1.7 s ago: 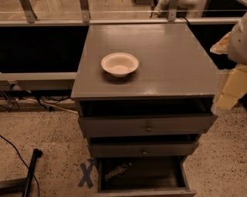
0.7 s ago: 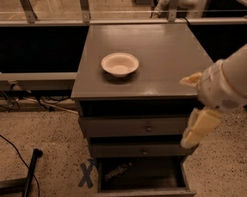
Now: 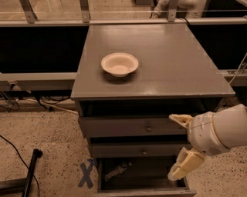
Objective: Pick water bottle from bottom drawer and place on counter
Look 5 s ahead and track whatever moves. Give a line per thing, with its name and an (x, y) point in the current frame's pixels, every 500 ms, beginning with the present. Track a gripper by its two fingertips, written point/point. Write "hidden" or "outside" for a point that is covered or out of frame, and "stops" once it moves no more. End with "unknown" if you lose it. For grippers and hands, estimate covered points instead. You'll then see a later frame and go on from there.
robot gripper: (169, 117)/(170, 178) (169, 131)/(170, 190) (173, 140)/(174, 195) (175, 146)/(175, 195) (170, 150)/(170, 195) (165, 153)/(164, 195) (160, 158)/(159, 195) (157, 162)/(155, 195) (152, 160)/(150, 195) (147, 164)/(143, 195) (144, 166)/(140, 195)

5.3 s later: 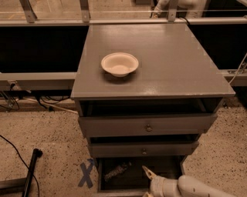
robot gripper: (142, 166)/(138, 195) (134, 165)/(132, 195) (130, 164)/(128, 195) (129, 161)/(125, 195) (131, 158)/(125, 189) (133, 157)/(124, 183) (130, 157)/(122, 181) (127, 157)/(119, 181) (124, 157)/(118, 181) (125, 157)/(118, 180) (123, 159)/(119, 178)

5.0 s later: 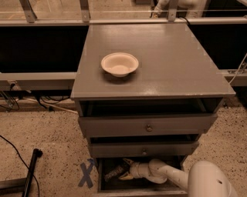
clear plastic water bottle: (117, 171) (117, 173) (118, 177) (121, 179) (129, 182) (138, 182) (144, 181) (147, 177) (154, 169) (165, 153) (172, 132)
robot gripper: (123, 159)/(119, 178) (123, 163)/(120, 178) (125, 167)/(122, 181) (128, 168)/(126, 184) (136, 171)/(134, 186) (145, 171)/(143, 187) (152, 170)/(150, 187) (155, 165)/(154, 183) (163, 155)/(162, 175) (175, 138)/(175, 159) (183, 115)/(184, 137)

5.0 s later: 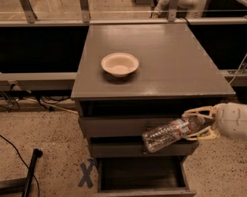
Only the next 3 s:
clear plastic water bottle: (172, 132) (177, 100) (172, 83) (166, 75) (163, 73) (164, 70) (164, 70)
robot gripper: (183, 115)/(184, 137) (189, 86)/(188, 107) (185, 72)/(181, 91) (179, 67)/(173, 83) (176, 66)/(169, 80) (177, 64)/(169, 78) (179, 60)/(168, 78)

